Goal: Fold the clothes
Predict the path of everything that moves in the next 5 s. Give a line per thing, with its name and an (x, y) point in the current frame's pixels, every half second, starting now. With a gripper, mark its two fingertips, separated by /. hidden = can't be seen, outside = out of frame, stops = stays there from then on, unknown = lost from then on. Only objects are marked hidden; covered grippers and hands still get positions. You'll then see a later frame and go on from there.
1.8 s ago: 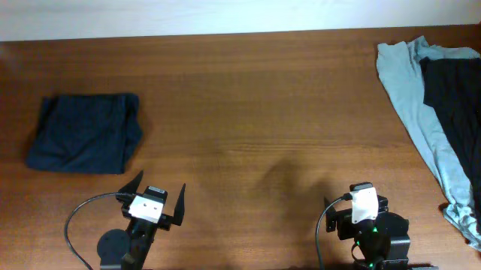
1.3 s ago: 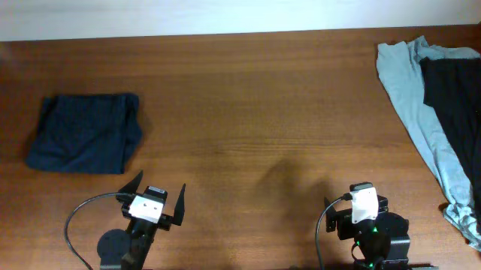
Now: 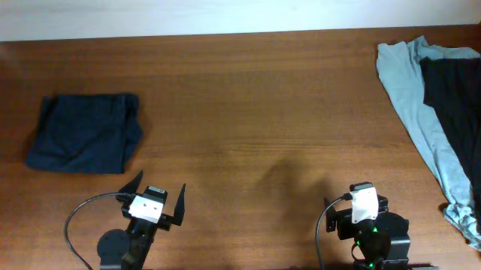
black shirt: (460, 120) (460, 120) (460, 120) (460, 120) (460, 120) (460, 120) (460, 120) (460, 120) (447, 117) (286, 143) (236, 159)
robot's left gripper: (143, 172)/(182, 184) (158, 171)/(194, 190) (143, 130)/(184, 149) (155, 103)/(191, 113) (158, 126)/(192, 128) (160, 128)/(193, 128) (160, 128)/(193, 128) (160, 128)/(193, 128) (145, 122)/(181, 121) (33, 80)/(90, 72) (46, 86)/(99, 78)
robot's right gripper: (327, 199)/(362, 191) (304, 197)/(334, 175) (317, 187)/(349, 166) (321, 155)/(354, 153) (440, 164)/(464, 202) outside outside outside (428, 97)/(429, 97) (238, 96)/(238, 96) (327, 104)/(350, 110)

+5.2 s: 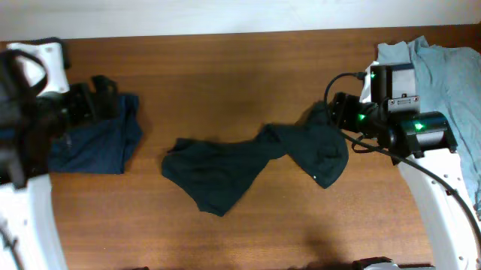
black shirt: (256, 160) (256, 160) (256, 160) (256, 160) (256, 160) (256, 160) (251, 157) (242, 151) (235, 147) (232, 147) (231, 145)
robot's left gripper: (73, 95)/(119, 87) (175, 118)/(204, 127) (186, 133)/(203, 140) (195, 139)/(206, 145) (190, 140)/(205, 149) (198, 141)/(211, 150) (204, 134)/(204, 134) (193, 94)/(193, 94) (192, 93)/(192, 93) (192, 93)/(192, 93) (182, 84)/(182, 84)
robot's right gripper: (330, 109)/(360, 117) (328, 123)/(362, 132) (326, 128)/(360, 137) (324, 131)/(358, 140) (325, 131)/(361, 140) (325, 131)/(361, 140) (325, 130)/(361, 139) (329, 135)/(339, 137) (274, 160)/(294, 156) (302, 170)/(302, 170) (365, 142)/(365, 142)

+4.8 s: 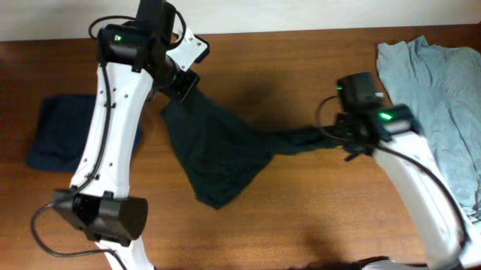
black shirt: (229, 146) (234, 142) (238, 140) (239, 140) (243, 140) (242, 138) (242, 137) (240, 140) (237, 149) (234, 158) (259, 140)
robot's left gripper: (187, 88)/(187, 88) (178, 81)/(178, 81) (177, 78)/(177, 78) (177, 78)/(177, 78) (177, 77)/(177, 77) (177, 77)/(177, 77) (178, 77)/(178, 77) (166, 70)/(166, 70) (121, 108)/(121, 108) (153, 62)/(153, 62) (192, 57)/(194, 58)
robot's right gripper: (358, 134)/(358, 134) (365, 149)/(365, 150) (342, 134)/(356, 138) (289, 153)/(307, 149) (272, 191)/(287, 181) (266, 190)/(282, 177) (280, 187)/(285, 183) (326, 140)/(326, 140) (383, 146)/(384, 146) (366, 140)/(367, 140) (342, 92)/(347, 93)

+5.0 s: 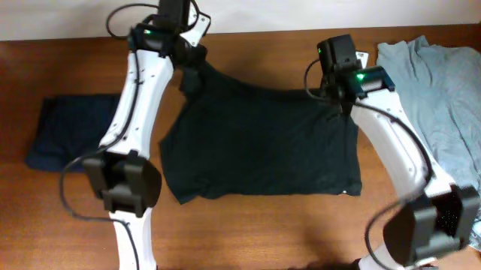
black shirt: (259, 140) (259, 142) (259, 142) (260, 142) (261, 143) (264, 152) (265, 153) (267, 152) stops
robot's left gripper: (192, 57)/(194, 58) (165, 57)/(189, 67) (112, 69)/(147, 74) (158, 147)/(177, 146) (166, 162)/(184, 161) (168, 157)/(186, 155) (191, 141)/(210, 144) (194, 149)/(212, 152) (194, 154)/(212, 156) (193, 156)/(209, 159) (153, 107)/(175, 107)
robot's right gripper: (342, 92)/(347, 93) (352, 103)/(378, 109) (365, 125)/(401, 134) (321, 179)/(347, 189) (330, 194)/(330, 194) (329, 188)/(341, 194) (345, 144)/(362, 155) (345, 127)/(356, 136) (360, 96)/(361, 96) (359, 96)/(368, 104) (371, 114)/(390, 123)

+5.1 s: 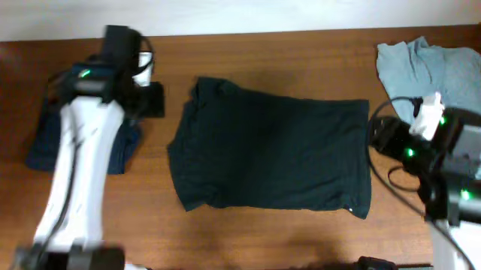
robot's left gripper: (135, 108)/(159, 107) (159, 182)/(182, 178) (175, 213)/(197, 206) (192, 204)/(192, 204) (178, 185)/(178, 185) (171, 185)/(171, 185) (171, 185)/(171, 185) (171, 186)/(171, 186) (171, 185)/(171, 185) (170, 188)/(170, 188) (168, 166)/(168, 166)
robot's right gripper: (371, 123)/(391, 132) (349, 168)/(368, 180) (345, 175)/(364, 186) (327, 178)/(348, 183) (338, 180)/(368, 191) (332, 205)/(358, 216) (336, 220)/(340, 222) (346, 209)/(359, 216) (336, 213)/(350, 224) (354, 216)/(354, 217) (356, 191)/(356, 192)

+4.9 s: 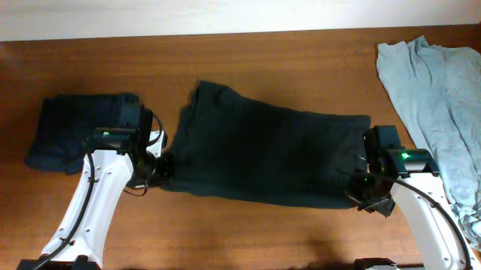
black shirt: (266, 151) (262, 137) stops
robot's left gripper: (167, 180)/(167, 180) (171, 136)/(174, 135) (181, 144)/(189, 143) (199, 173)/(207, 176) (196, 175)/(207, 179) (198, 179)/(198, 179) (195, 146)/(195, 146) (194, 126)/(203, 130) (185, 132)/(202, 140) (198, 127)/(218, 139) (204, 128)/(204, 128)
robot's right gripper: (358, 202)/(358, 202) (349, 155)/(349, 155) (345, 147)/(346, 147) (345, 147)/(346, 147) (345, 147)/(346, 148) (345, 147)/(346, 148) (345, 147)/(346, 148) (345, 147)/(346, 148) (356, 145)/(372, 156) (345, 162)/(363, 175) (345, 164)/(358, 174)

